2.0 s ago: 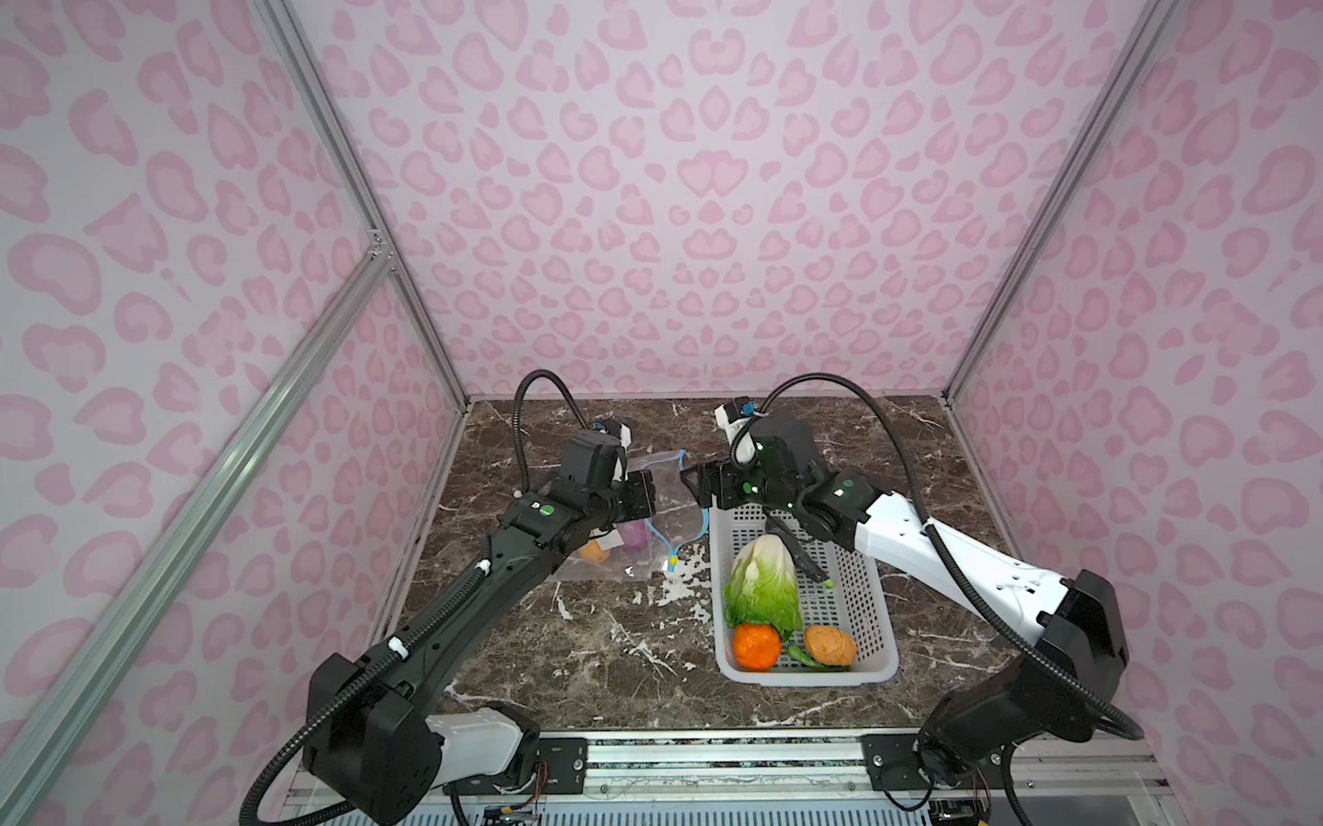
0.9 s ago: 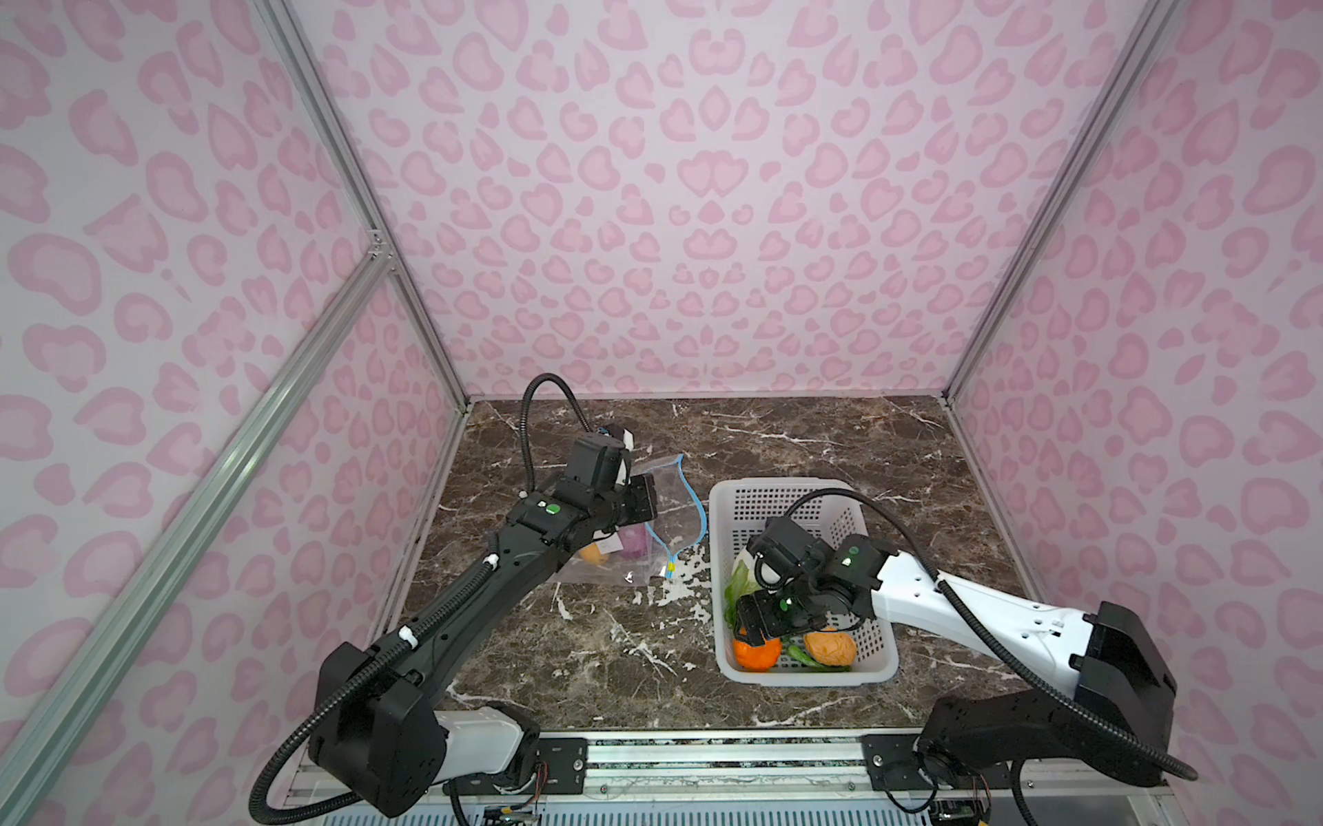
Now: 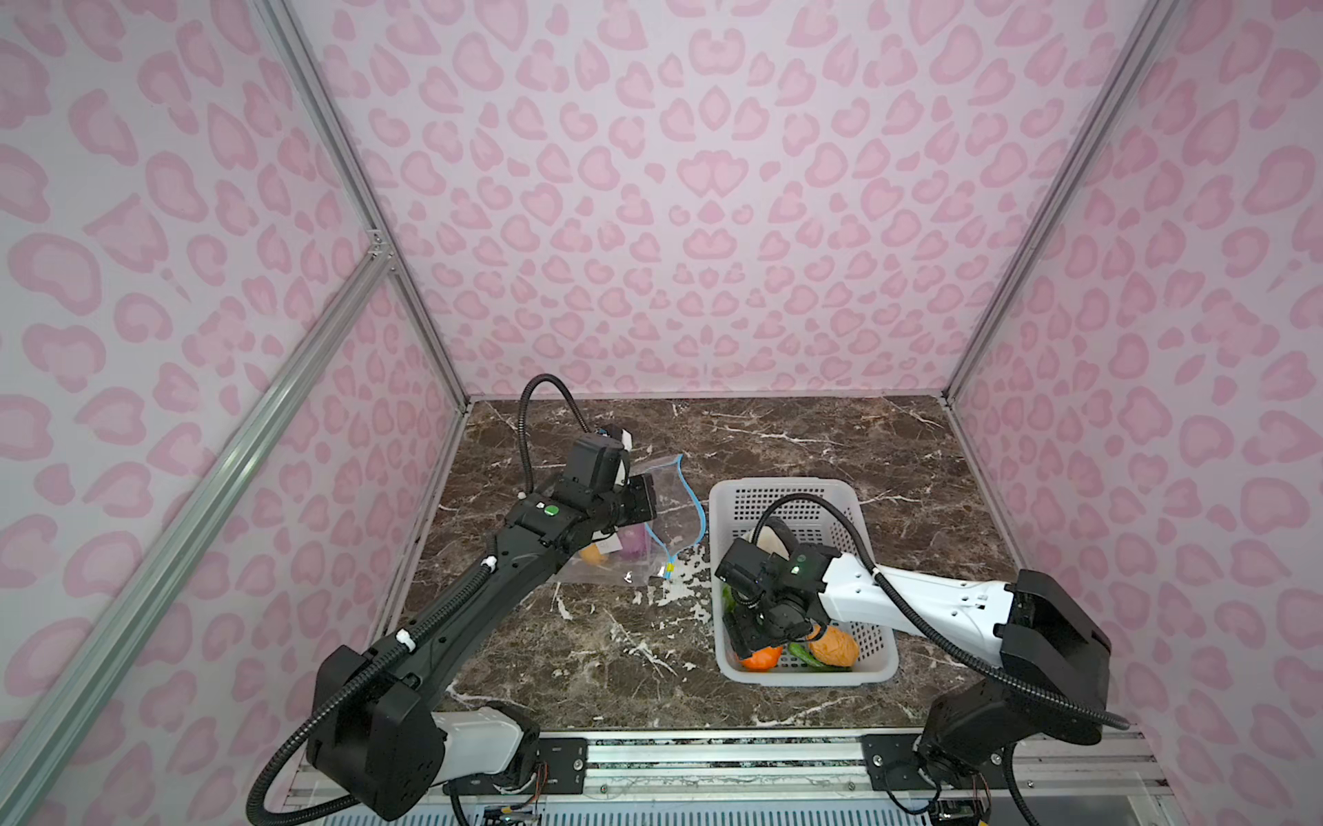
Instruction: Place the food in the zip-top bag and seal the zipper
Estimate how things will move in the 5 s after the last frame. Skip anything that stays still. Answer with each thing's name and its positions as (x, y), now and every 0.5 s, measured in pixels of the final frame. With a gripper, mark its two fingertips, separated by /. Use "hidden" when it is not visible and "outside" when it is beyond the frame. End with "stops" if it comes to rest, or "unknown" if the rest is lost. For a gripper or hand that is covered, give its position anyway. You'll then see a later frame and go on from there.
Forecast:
orange fruit: (761, 648) (771, 630) (774, 632) (775, 634) (779, 629) (787, 596) (792, 562) (773, 527) (797, 550) (829, 562) (810, 533)
green napa cabbage: (759, 576) (757, 566) (757, 557) (760, 554) (761, 553) (764, 552) (767, 551) (767, 545) (769, 546) (774, 551) (778, 554)
robot's right gripper: (735, 646)/(775, 631) (752, 622)/(786, 612) (749, 621)/(793, 609) (745, 634)/(791, 618) (749, 633)/(789, 619) (763, 596)/(802, 588) (770, 566)/(806, 564) (754, 520)/(789, 518) (775, 548)/(811, 545) (816, 587)/(854, 586) (806, 528)/(843, 527)

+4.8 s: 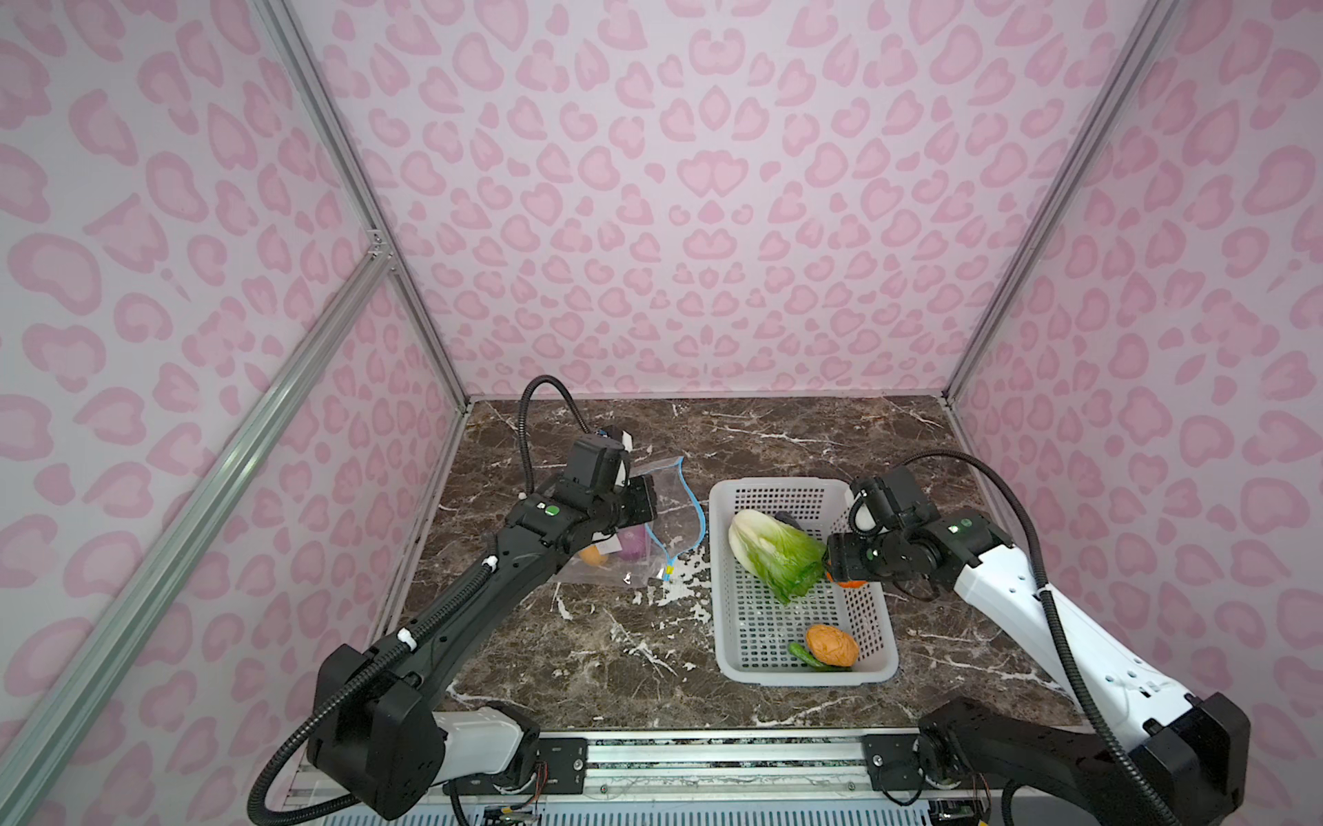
clear zip-top bag: (633, 525) (633, 527) (633, 525) (631, 522) (631, 521) (628, 518) (639, 487) (612, 487) (619, 505) (627, 517) (631, 525)
orange fruit: (848, 566) (755, 483) (680, 504) (666, 518) (654, 525) (649, 525) (647, 494) (608, 506) (615, 520) (620, 530) (626, 535)
purple onion: (633, 539) (633, 543) (633, 541) (633, 539) (624, 541) (620, 539) (637, 525) (583, 539) (587, 554) (600, 563) (606, 566)
yellow-orange oval food: (591, 549) (591, 551) (591, 551) (593, 551) (592, 551) (589, 549) (618, 533) hidden hidden (571, 555) (573, 558)
robot's left gripper: (655, 496)/(656, 496) (656, 498)/(657, 497) (656, 495)/(656, 494) (653, 491)/(654, 491) (647, 488)/(648, 487) (642, 484)/(643, 484) (600, 458)/(601, 457) (569, 448)/(570, 448) (608, 454)/(608, 454) (638, 474)/(638, 474) (650, 483)/(650, 482)
robot's right gripper: (825, 563)/(865, 562) (735, 487)/(767, 482) (662, 512)/(692, 500) (644, 519)/(680, 505) (674, 494)/(711, 482) (687, 512)/(696, 510) (686, 460)/(688, 459) (674, 452)/(676, 452) (690, 470)/(704, 467) (753, 535)/(789, 523) (792, 621)/(841, 610)

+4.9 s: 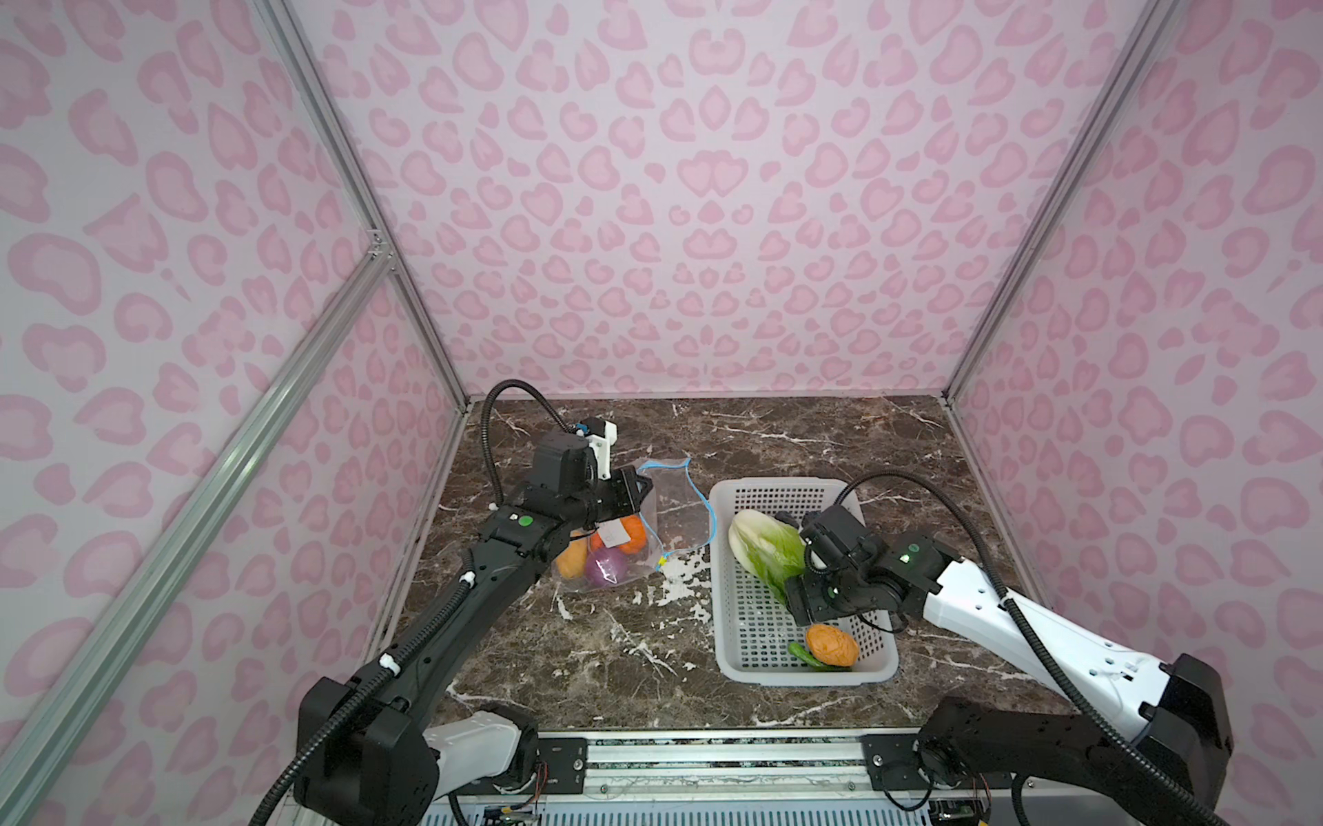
orange-brown potato: (833, 646) (835, 646) (824, 644) (823, 642) (824, 613) (793, 538) (704, 495) (678, 502) (658, 515) (649, 527) (647, 531)
robot's right gripper: (788, 606)/(836, 594) (806, 642)/(855, 631) (794, 645)/(840, 636) (797, 639)/(831, 633) (800, 611)/(832, 610) (777, 529)/(805, 529) (675, 495)/(700, 484) (654, 509)/(679, 497) (640, 506)/(670, 494) (641, 504)/(680, 488) (755, 486)/(778, 479)

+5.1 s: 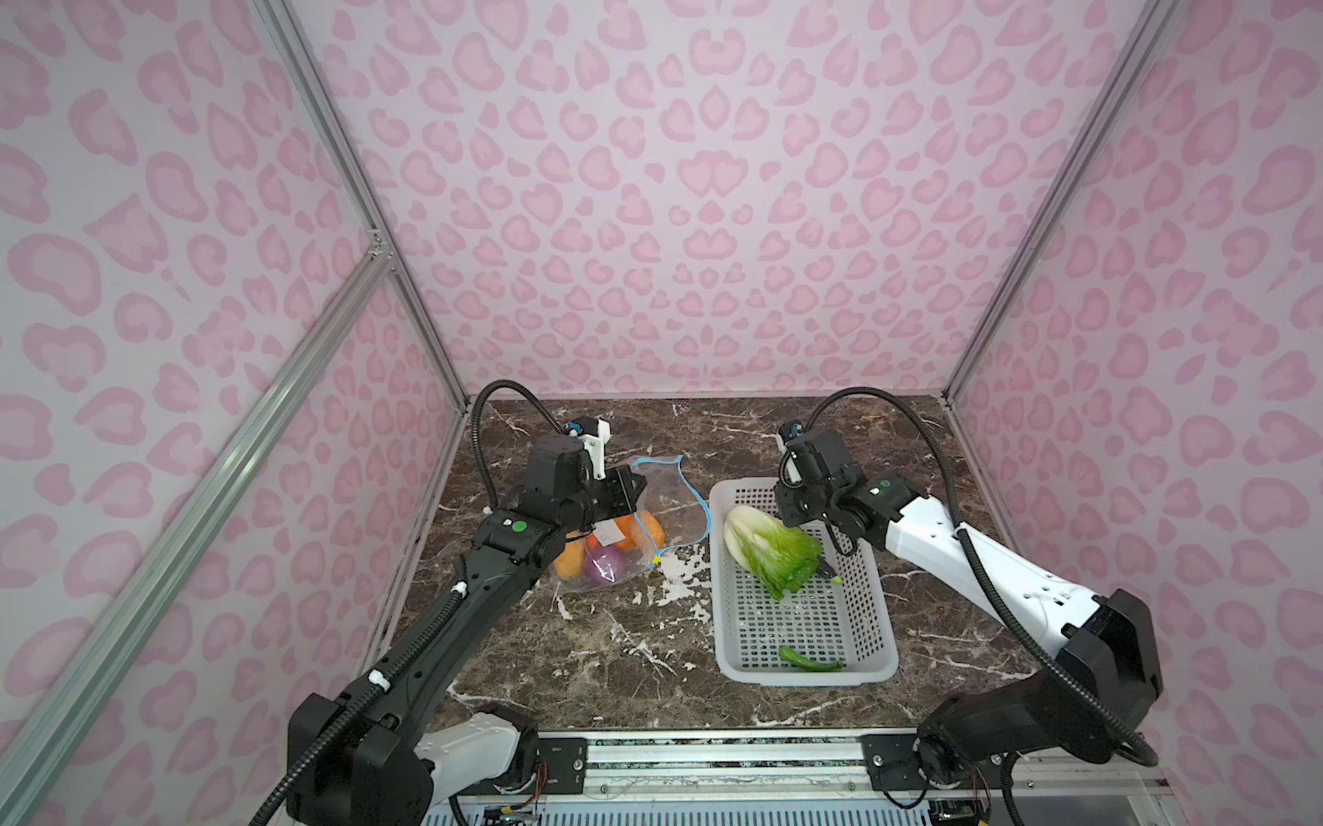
dark eggplant: (808, 549) (808, 549) (808, 549) (804, 546) (797, 543) (801, 544) (792, 537) (753, 521) (692, 526) (677, 510) (670, 511)
robot's right gripper: (781, 494)/(798, 488) (810, 518)/(825, 513) (790, 546)/(815, 535) (784, 550)/(811, 538) (780, 535)/(803, 524) (784, 526)/(798, 521) (794, 516)/(808, 512) (731, 477)/(746, 473) (677, 469)/(692, 466) (666, 461)/(682, 458) (667, 458)/(684, 454)

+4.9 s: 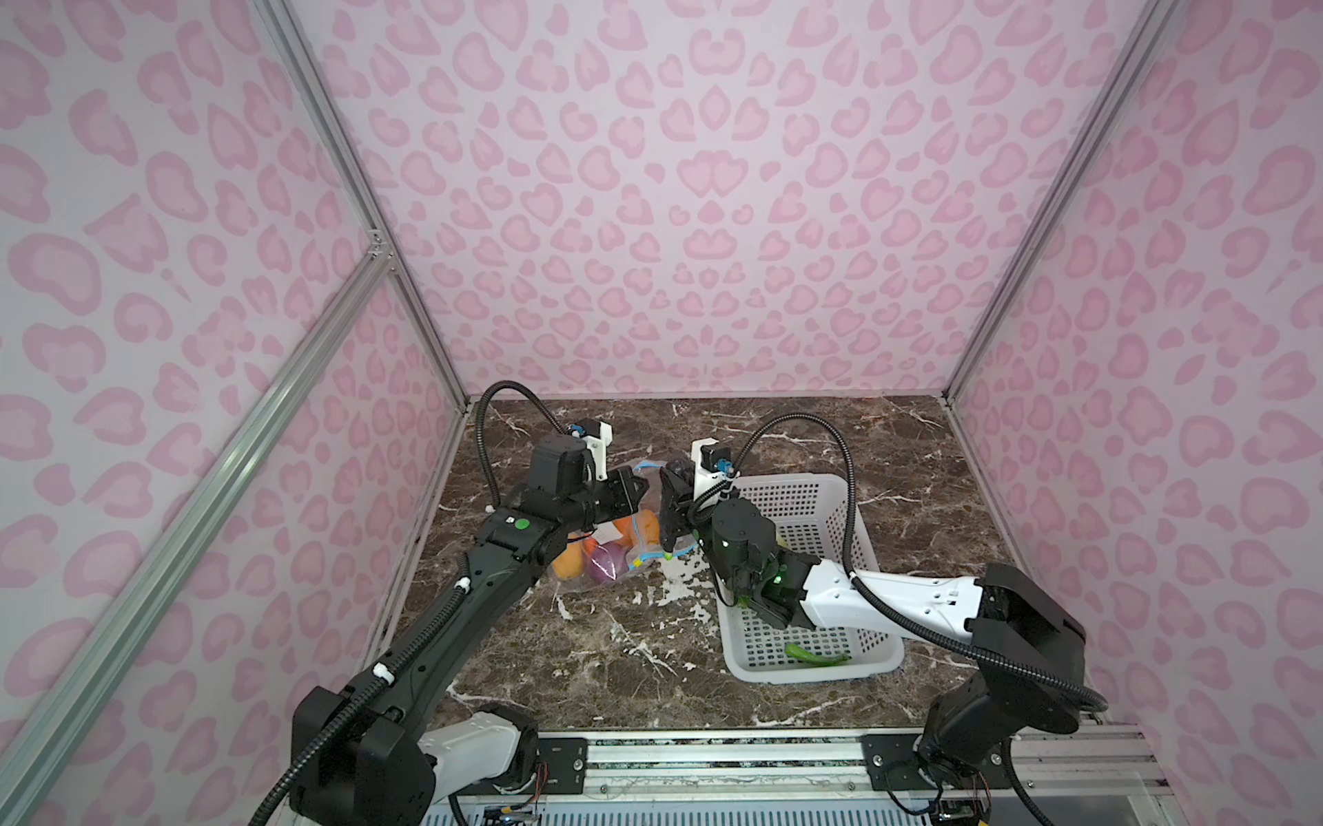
clear zip-top bag: (626, 525) (626, 525) (625, 526) (624, 527) (626, 525) (626, 527) (626, 527) (626, 527) (628, 524) (642, 506) (651, 490)
orange-brown potato: (647, 531) (647, 531) (642, 532) (641, 535) (636, 543) (634, 547) (632, 547) (628, 545) (631, 542) (652, 521) (663, 505)
purple onion: (608, 562) (608, 562) (603, 563) (602, 564) (602, 564) (601, 564) (599, 563) (595, 562) (601, 559) (647, 543) (678, 532)
yellow-orange oval food: (566, 558) (566, 558) (565, 558) (564, 558) (564, 558) (564, 558) (564, 558) (560, 558) (566, 556) (614, 544) (647, 535)
robot's left gripper: (648, 484)/(649, 484) (648, 484)/(649, 484) (647, 483)/(647, 483) (648, 483)/(649, 483) (650, 484)/(650, 483) (647, 482)/(647, 482) (646, 481)/(646, 481) (645, 481)/(646, 481) (643, 479)/(644, 479) (617, 454)/(618, 454) (626, 469)/(626, 469)
robot's right gripper: (664, 469)/(681, 465) (671, 450)/(688, 447) (660, 477)/(675, 474) (658, 475)/(673, 473) (648, 477)/(681, 472) (675, 472)/(706, 465) (693, 510)/(707, 507) (694, 500)/(710, 497) (698, 500)/(699, 499) (680, 440)/(682, 440) (669, 460)/(670, 460)

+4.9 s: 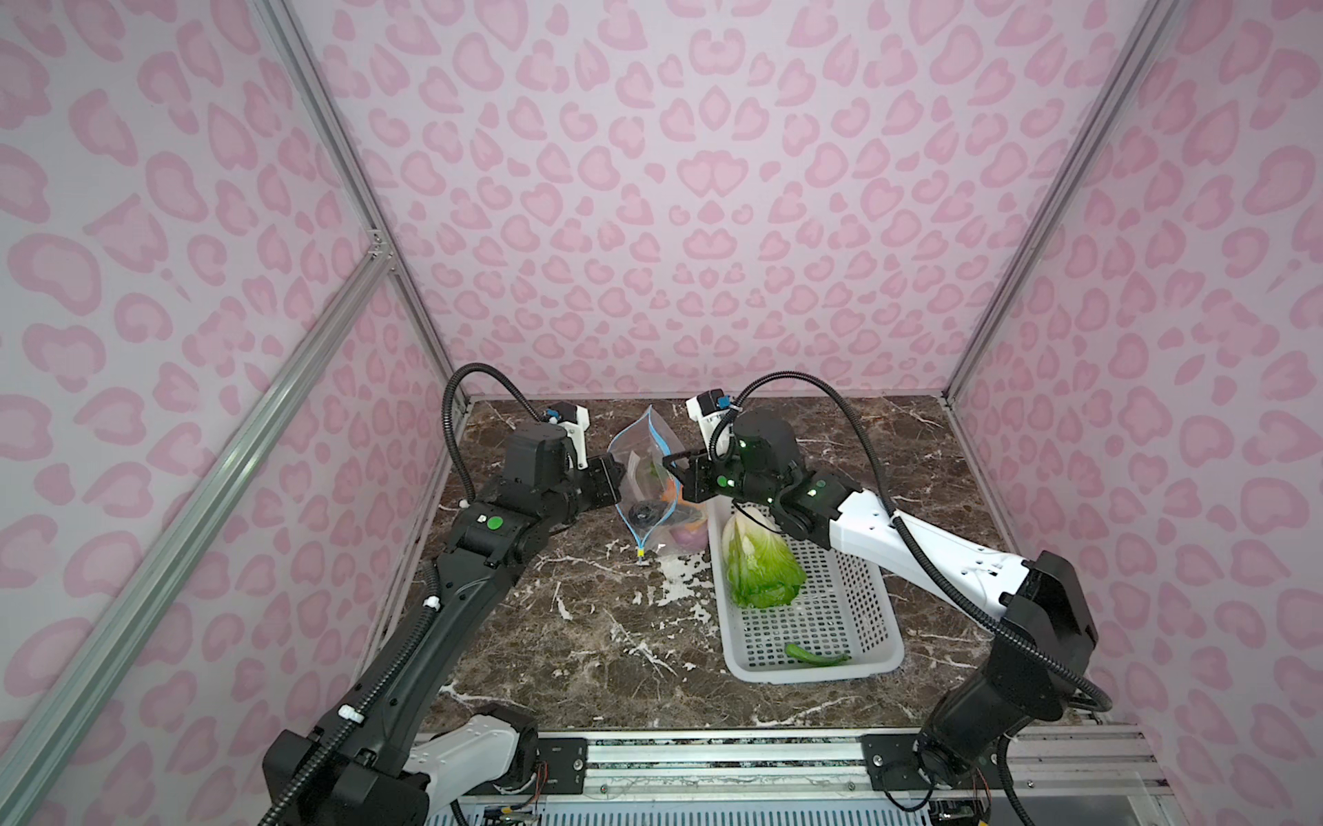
orange fruit: hidden (608, 508) (627, 498) (637, 500) (644, 503) stops
orange-brown potato: (670, 502) (622, 527) (624, 521) (630, 525) stops
dark eggplant: (647, 510) (647, 510) (656, 505) (666, 507) (673, 508) stops
purple onion: (686, 529) (624, 551) (630, 557) (637, 562) stops
yellow-orange oval food: (655, 533) (589, 553) (599, 553) (606, 552) stops
robot's left gripper: (625, 468)/(625, 468) (619, 454)/(620, 454) (626, 467)/(626, 466) (633, 471)/(634, 471) (647, 481)/(648, 481) stops
robot's right gripper: (664, 460)/(665, 460) (679, 443)/(680, 443) (683, 457)/(684, 457) (691, 465)/(702, 462) (764, 543)/(794, 527) (784, 638)/(810, 619) (786, 653)/(813, 632) (794, 643)/(818, 626) (802, 634)/(826, 621) (800, 646)/(815, 636) (803, 627)/(809, 624)

